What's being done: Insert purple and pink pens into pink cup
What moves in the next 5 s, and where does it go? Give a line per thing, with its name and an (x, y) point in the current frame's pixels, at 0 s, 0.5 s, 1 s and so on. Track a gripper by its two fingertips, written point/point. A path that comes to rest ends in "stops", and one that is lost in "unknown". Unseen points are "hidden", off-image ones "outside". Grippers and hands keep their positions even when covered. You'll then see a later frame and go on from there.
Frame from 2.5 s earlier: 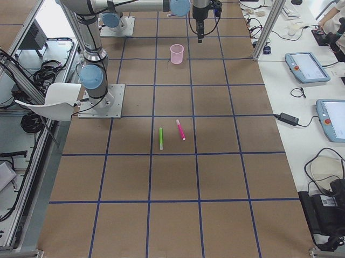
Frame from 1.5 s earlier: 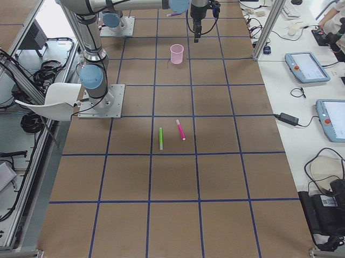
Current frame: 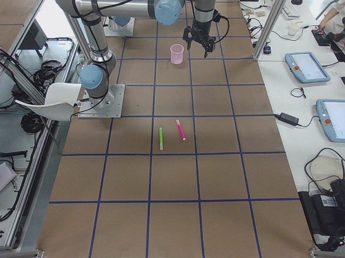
purple pen: hidden hidden (174, 15) (174, 15) (175, 13) (178, 10) (180, 6) hidden hidden hidden hidden
robot's left gripper: outside/(185, 1) (178, 4)/(183, 9) (177, 9)/(182, 14) (177, 11)/(182, 16) (178, 14)/(180, 17) (179, 14)/(180, 15) (183, 9)/(184, 10) (192, 1)/(193, 2) outside/(194, 0) stops
robot's right gripper: (189, 50)/(205, 57) (185, 74)/(203, 79) (183, 103)/(201, 105) (183, 124)/(198, 120) (176, 132)/(190, 129) (174, 137)/(187, 133) (175, 137)/(186, 134) (178, 136)/(183, 135) (180, 136)/(182, 135) (182, 131)/(185, 131) (187, 100)/(190, 99)

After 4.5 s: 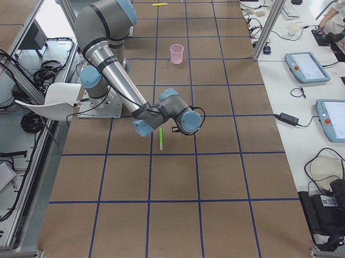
pink pen: hidden hidden (184, 51) (183, 49) (179, 47) (176, 46) (176, 51) (176, 53) stops
purple pen: hidden hidden hidden hidden hidden (189, 1) hidden hidden hidden (188, 37) (184, 40)
robot's left gripper: outside outside outside outside outside outside outside (204, 3)/(205, 5) (203, 19)/(204, 21) (194, 32)/(195, 33) (189, 37)/(190, 38)
robot's right gripper: (182, 130)/(185, 130) (188, 97)/(191, 97) (186, 64)/(189, 64) (181, 48)/(184, 48) (177, 47)/(179, 47) (175, 48)/(178, 48) (177, 46)/(186, 45) (186, 39)/(201, 37) (186, 36)/(201, 38) (187, 31)/(196, 38) (186, 27)/(188, 37)

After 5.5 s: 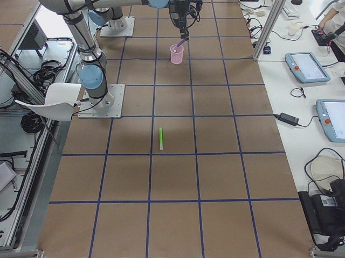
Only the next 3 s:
robot's left gripper: (186, 39)/(187, 40) (185, 42)/(186, 43) (183, 38)/(188, 45) (187, 30)/(192, 38) (191, 12)/(195, 19) outside/(189, 5) outside

